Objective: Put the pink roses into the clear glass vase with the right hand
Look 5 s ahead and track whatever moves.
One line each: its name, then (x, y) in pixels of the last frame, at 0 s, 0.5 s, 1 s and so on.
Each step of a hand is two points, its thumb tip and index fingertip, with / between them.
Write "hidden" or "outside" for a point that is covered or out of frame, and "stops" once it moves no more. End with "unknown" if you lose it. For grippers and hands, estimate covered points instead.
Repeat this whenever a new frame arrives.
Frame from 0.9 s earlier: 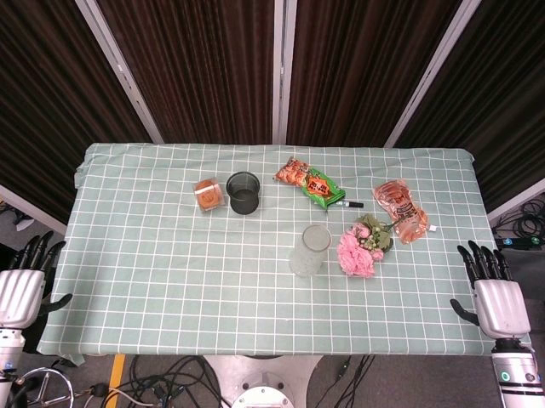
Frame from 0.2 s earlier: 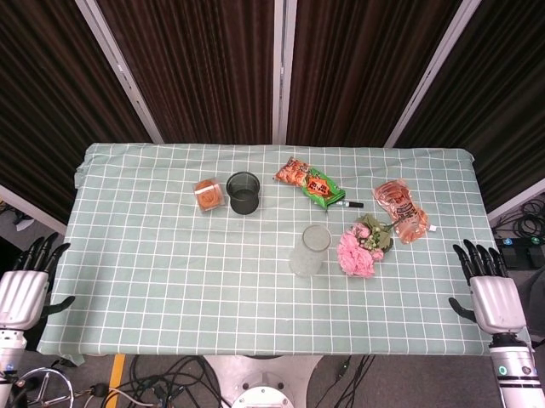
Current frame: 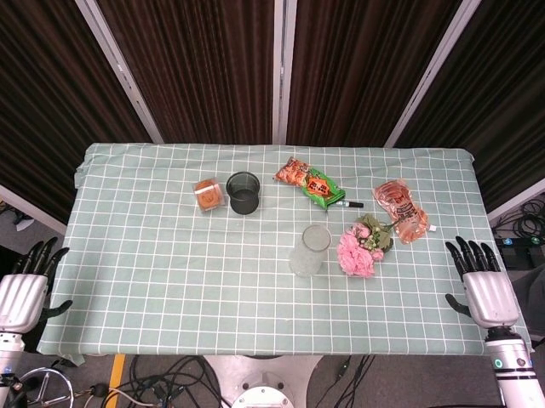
pink rose bouquet: (365, 245) (365, 245) (365, 245) (365, 247) (368, 249) (375, 244) (375, 216) (364, 207) (353, 212) (340, 214) (335, 224)
left robot hand: (71, 302)/(68, 248) (68, 303)/(64, 250) (62, 303)/(57, 250) (60, 304)/(54, 251) (60, 304)/(54, 251) (58, 301)/(52, 248) (67, 302)/(62, 248) (72, 303)/(69, 249) (70, 305)/(67, 252) (66, 304)/(62, 254) (61, 303)/(58, 253)
right robot hand: (446, 296)/(446, 243) (418, 270)/(403, 219) (375, 264)/(345, 221) (372, 268)/(341, 225) (373, 263)/(352, 233) (381, 258)/(362, 228) (395, 234)/(371, 189) (395, 229)/(358, 173) (377, 241)/(347, 179) (364, 238)/(336, 184) (354, 244)/(330, 194)

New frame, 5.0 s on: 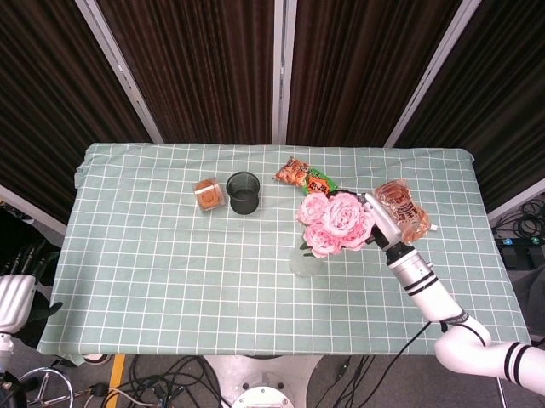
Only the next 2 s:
pink rose bouquet: (335, 224) (325, 235) (319, 241) stops
left robot hand: (61, 303)/(58, 253) (62, 305)/(59, 254) (66, 305)/(62, 254) (72, 304)/(68, 252) (75, 305)/(72, 253)
right robot hand: (354, 244)/(330, 194) (354, 251)/(342, 190) (379, 265)/(373, 201) (444, 301)/(443, 245) (467, 320)/(474, 266)

